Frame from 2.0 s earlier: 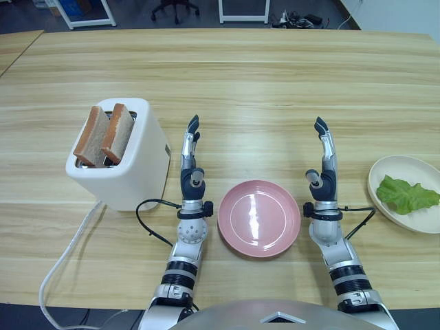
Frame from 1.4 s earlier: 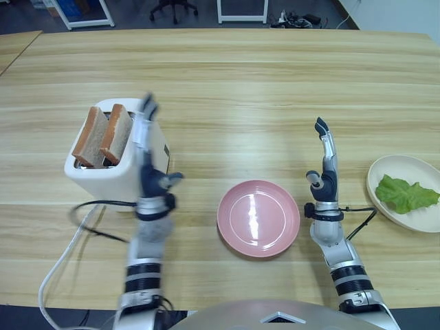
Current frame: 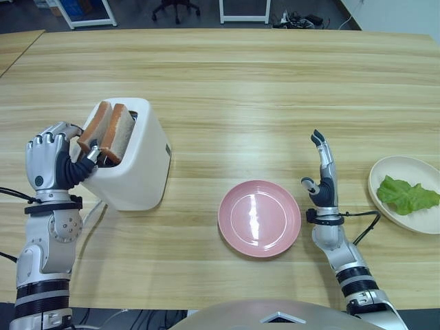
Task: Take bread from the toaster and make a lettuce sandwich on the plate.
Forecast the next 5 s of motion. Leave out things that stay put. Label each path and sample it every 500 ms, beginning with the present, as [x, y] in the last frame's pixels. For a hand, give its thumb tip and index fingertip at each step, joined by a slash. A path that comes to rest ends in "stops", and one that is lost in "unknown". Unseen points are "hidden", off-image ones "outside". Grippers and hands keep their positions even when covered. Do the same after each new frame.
slice of white bread: [97, 129] [96, 100] [261, 197] [266, 212] [264, 217] [261, 221] [258, 225] [263, 218] [269, 209] stops
green lettuce leaf: [406, 195] [406, 195] [406, 195] [406, 195] [365, 202] [314, 212] [263, 222] [260, 216] [270, 205] [271, 198] [272, 206]
pink plate: [259, 219] [259, 219] [259, 219] [267, 223] [269, 224] [268, 224] [268, 223] [268, 217] [269, 209] stops
cream plate: [412, 195] [412, 195] [412, 195] [412, 195] [418, 197] [427, 201] [435, 204] stops
left robot hand: [95, 143]/[82, 132] [73, 98]/[49, 88] [245, 181]/[237, 168] [250, 216]/[249, 186] [243, 218]/[241, 177] [232, 210]/[228, 162] [222, 203]/[215, 147] [206, 198]/[190, 137] [188, 194]/[162, 128] [181, 190]/[150, 125] [153, 169]/[105, 111]
right robot hand: [303, 180]/[313, 135] [306, 180]/[318, 137] [376, 175]/[416, 140] [390, 199]/[429, 176] [359, 208]/[385, 189] [316, 213]/[328, 196] [273, 218]/[271, 203] [273, 211]/[267, 197] [284, 201]/[277, 188] [284, 198]/[277, 180] [277, 228]/[267, 188]

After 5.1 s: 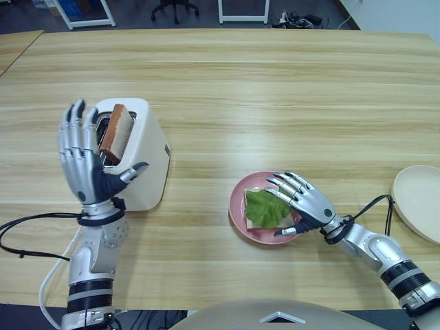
slice of white bread: [271, 208] [271, 208] [271, 208] [271, 208] [271, 208] [275, 205] [276, 200] [275, 196] stops
slice of white bread: [118, 134] [116, 131] [117, 128] [214, 150] [260, 193] [274, 204] [277, 199] [274, 195] [274, 191] [277, 187] [273, 186]
green lettuce leaf: [272, 208] [275, 207] [275, 207] [275, 207] hidden hidden [283, 188] [282, 187] [281, 184] [280, 180] [276, 176]
pink plate: [269, 208] [270, 208] [270, 208] [270, 208] [270, 208] [273, 204] [273, 199] [272, 196] [274, 196] stops
left robot hand: [147, 164]/[96, 109] [119, 145]/[94, 125] [114, 135]/[100, 122] [194, 148]/[186, 134] [243, 177]/[238, 167] [260, 186]/[255, 177] [263, 182]/[259, 172] [263, 177]/[259, 167] [263, 172]/[258, 164] [262, 170]/[255, 162] [256, 178]/[246, 159]
right robot hand: [275, 234]/[265, 189] [289, 232]/[281, 182] [290, 225]/[288, 173] [300, 228]/[300, 167] [298, 251]/[280, 190] [298, 251]/[278, 188] [295, 250]/[276, 192] [291, 254]/[272, 200] [287, 252]/[267, 201] [283, 245]/[263, 199] [279, 237]/[262, 198]

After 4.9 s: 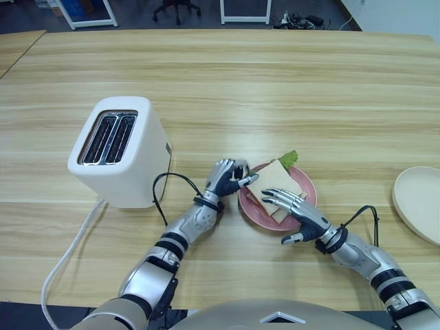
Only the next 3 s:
slice of white bread: [276, 194] [273, 191] [273, 186] [267, 158] [261, 135] stops
slice of white bread: [274, 187] [267, 184] [268, 180] [264, 155] [257, 132] stops
green lettuce leaf: [276, 177] [272, 175] [273, 170] [267, 144] [261, 122] stops
pink plate: [278, 197] [274, 193] [274, 187] [267, 159] [261, 135] stops
left robot hand: [258, 176]/[246, 164] [247, 188]/[244, 139] [235, 238]/[241, 227] [256, 198]/[258, 187] [246, 172]/[245, 154] [219, 180]/[217, 130] [198, 187]/[195, 111]
right robot hand: [282, 241]/[262, 199] [268, 219]/[261, 193] [301, 242]/[295, 231] [273, 201]/[271, 189] [262, 172]/[263, 155] [299, 180]/[305, 132] [329, 186]/[339, 113]

